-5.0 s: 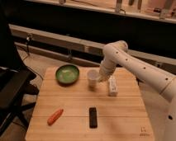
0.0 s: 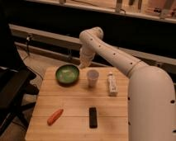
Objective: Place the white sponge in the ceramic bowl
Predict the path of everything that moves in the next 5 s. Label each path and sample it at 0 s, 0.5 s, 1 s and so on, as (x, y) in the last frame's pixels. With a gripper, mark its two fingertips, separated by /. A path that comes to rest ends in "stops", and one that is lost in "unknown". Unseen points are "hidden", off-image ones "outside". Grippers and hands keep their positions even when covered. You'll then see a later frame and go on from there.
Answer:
white sponge: (82, 66) (81, 66) (80, 66) (79, 66) (78, 66) (77, 66) (77, 66) (76, 66) (75, 67) (74, 67) (73, 67)
robot's right gripper: (86, 69)/(84, 67) (85, 69)/(83, 67) (84, 69)/(82, 67) (83, 69)/(81, 67) (81, 69)/(79, 67) (80, 69)/(78, 67) (79, 69)/(77, 67) (79, 69)/(77, 67) (78, 69)/(76, 67) stops

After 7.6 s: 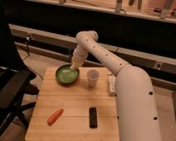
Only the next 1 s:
white sponge: (73, 67) (69, 69) (66, 71)
robot's right gripper: (77, 70)/(75, 67) (76, 73)/(65, 64) (75, 73)/(63, 63)

